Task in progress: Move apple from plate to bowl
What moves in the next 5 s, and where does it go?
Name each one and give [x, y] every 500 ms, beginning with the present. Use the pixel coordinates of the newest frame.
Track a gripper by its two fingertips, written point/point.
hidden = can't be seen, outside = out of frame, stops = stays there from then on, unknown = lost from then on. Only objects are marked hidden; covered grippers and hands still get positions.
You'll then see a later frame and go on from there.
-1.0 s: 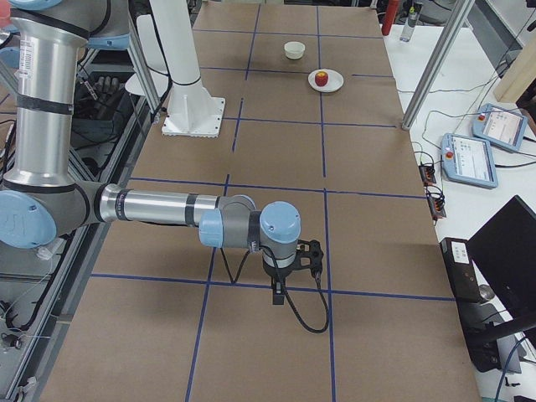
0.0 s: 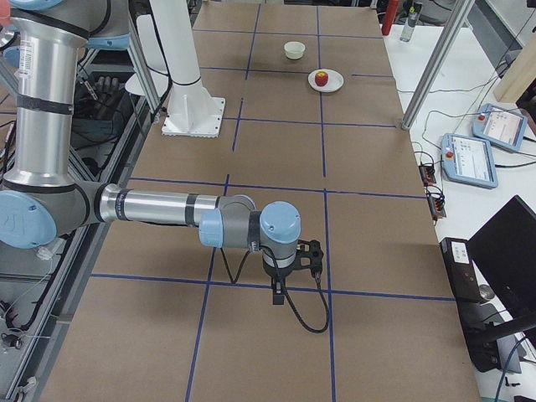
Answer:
red apple: [322, 79] [322, 79] [322, 79] [322, 79] [322, 79] [322, 79] [322, 79] [324, 67] [322, 54] [309, 41] [301, 34]
right gripper: outside outside [324, 30]/[323, 25] [324, 55]/[323, 49] [323, 77]/[322, 71] [322, 79]/[322, 73] [322, 82]/[321, 76] [324, 70]/[323, 64] [322, 57]/[321, 51] [308, 43]/[308, 38] [299, 36]/[299, 31]

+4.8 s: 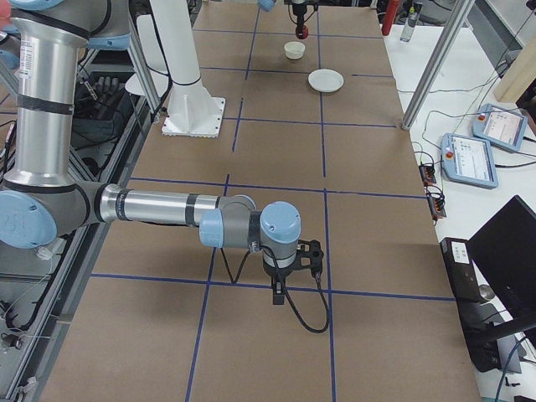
red apple: [301, 32] [299, 37] [297, 43] [295, 47] stops
right gripper: [300, 34]/[300, 29] [298, 40]/[298, 34] [296, 45]/[296, 40] [295, 47]/[295, 42] [297, 40]/[297, 35] [300, 33]/[300, 28] outside outside outside outside outside

